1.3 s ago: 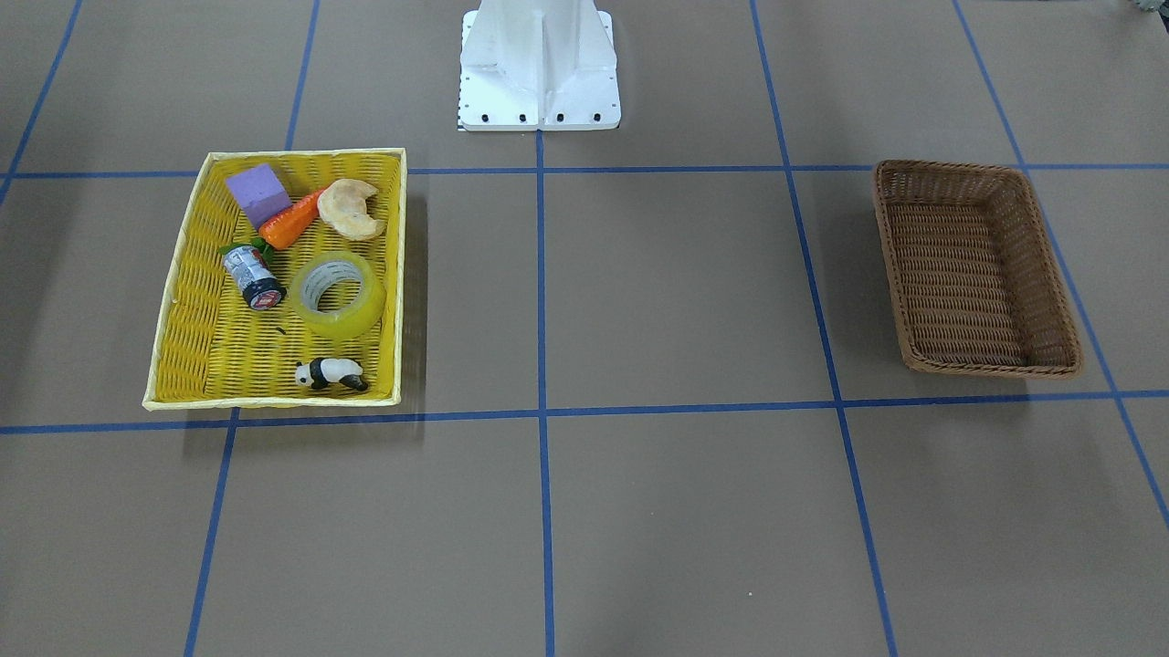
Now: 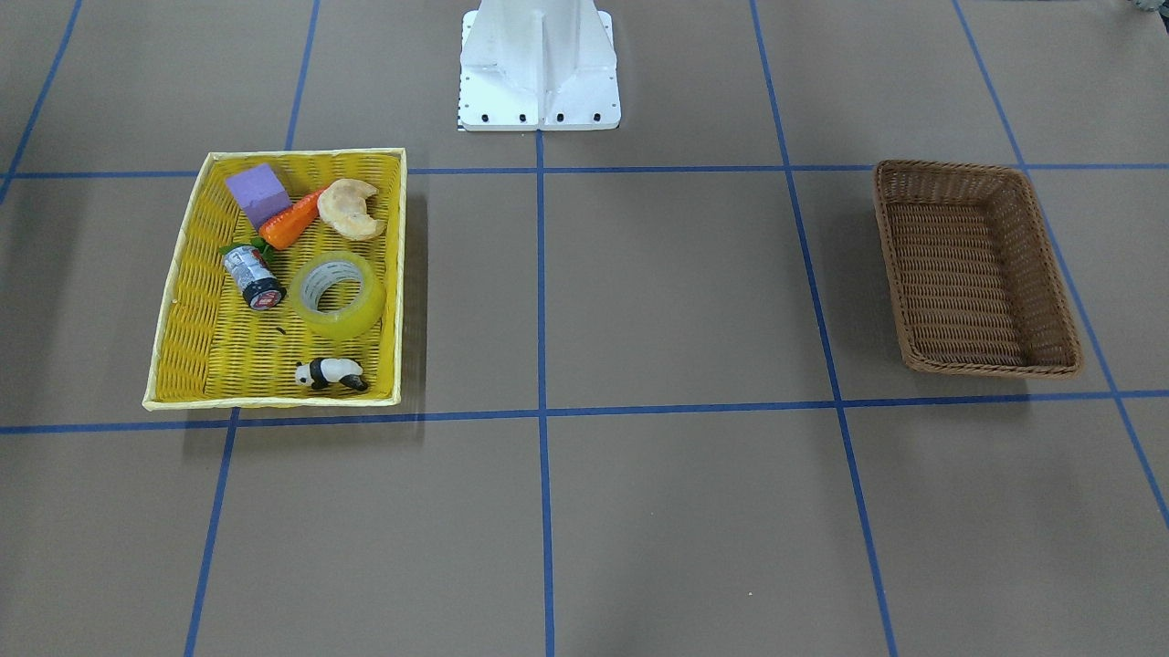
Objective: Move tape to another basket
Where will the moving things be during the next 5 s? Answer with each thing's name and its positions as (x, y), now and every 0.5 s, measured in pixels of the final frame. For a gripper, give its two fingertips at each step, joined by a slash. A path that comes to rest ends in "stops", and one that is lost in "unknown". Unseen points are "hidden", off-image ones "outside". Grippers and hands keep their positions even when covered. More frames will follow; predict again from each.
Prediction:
yellow tape roll: (338, 294) (338, 294) (338, 294) (338, 294) (338, 294) (338, 294) (338, 294) (338, 297) (334, 304) (311, 321) (350, 334)
robot's right gripper: outside outside outside (19, 295)/outside (198, 289)/(124, 327) (299, 300)/(232, 328) (328, 303)/(272, 327) (325, 307)/(281, 325) (307, 317)/(291, 324) (265, 335)/(247, 342) (289, 346)/(270, 353)

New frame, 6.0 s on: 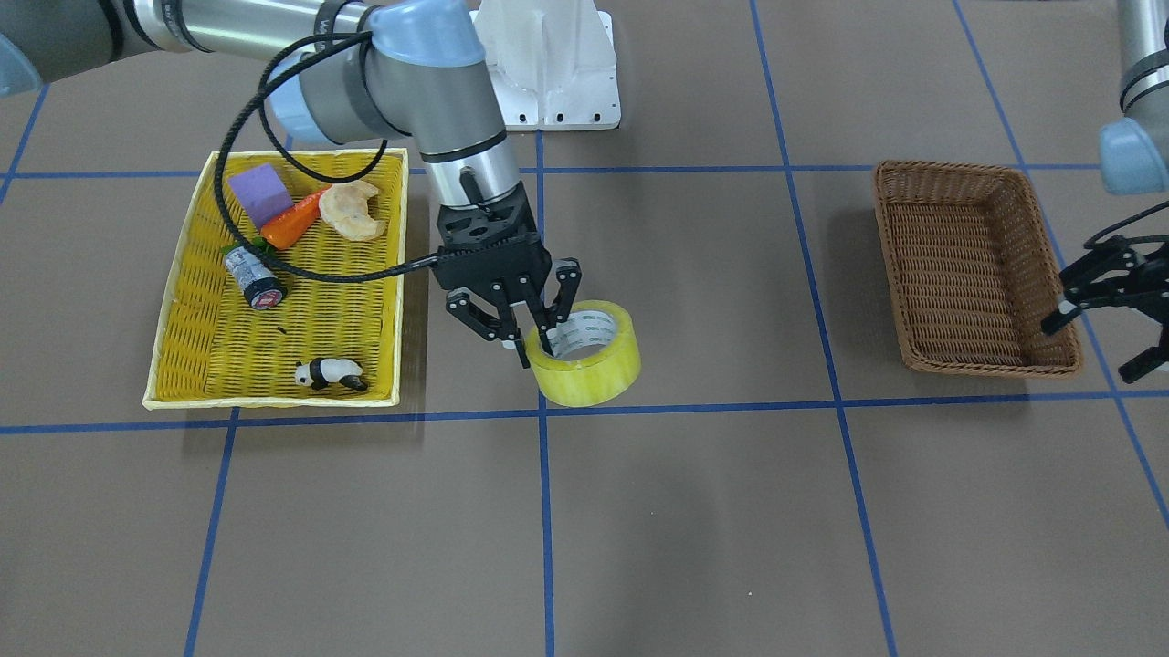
yellow tape roll: (584, 352) (641, 335) (697, 318) (753, 301) (769, 290) (778, 283) (779, 284) (781, 285) (787, 287) (825, 293) (863, 299)
robot's left gripper: (1126, 377)/(1051, 334) (974, 361)/(916, 302) (883, 338)/(835, 270) (853, 332)/(807, 262) (839, 329)/(795, 259) (822, 322)/(782, 258) (803, 308)/(779, 268) (805, 309)/(780, 271) (813, 313)/(788, 275) (831, 313)/(804, 278) (884, 317)/(855, 291)
robot's right gripper: (543, 359)/(525, 364) (641, 371)/(622, 376) (698, 339)/(680, 346) (723, 314)/(706, 321) (739, 298)/(722, 306) (743, 296)/(726, 304) (745, 292)/(715, 305) (751, 240)/(676, 278) (689, 240)/(614, 278) (464, 402)/(379, 422) (166, 465)/(60, 487)

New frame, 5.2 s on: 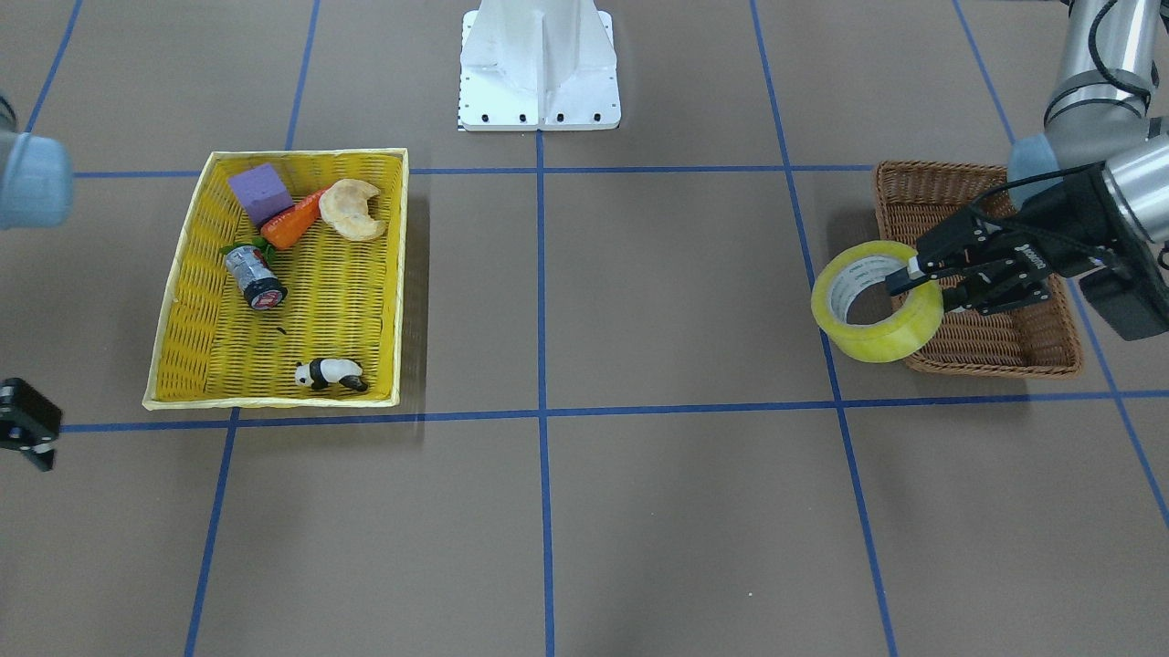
yellow tape roll: (877, 301) (929, 286) (982, 272) (1035, 257) (1044, 257) (1041, 267) (1035, 278) (1030, 290) stops
robot's left gripper: (917, 313)/(888, 292) (1004, 280)/(984, 266) (1052, 248)/(1037, 240) (1066, 256)/(1053, 249) (1070, 258)/(1057, 249) (1081, 269)/(1066, 259) (1094, 271)/(1068, 253) (1100, 293)/(1071, 269) (1166, 338)/(1118, 308) outside outside
robot's right gripper: (47, 463)/outside outside outside outside stops

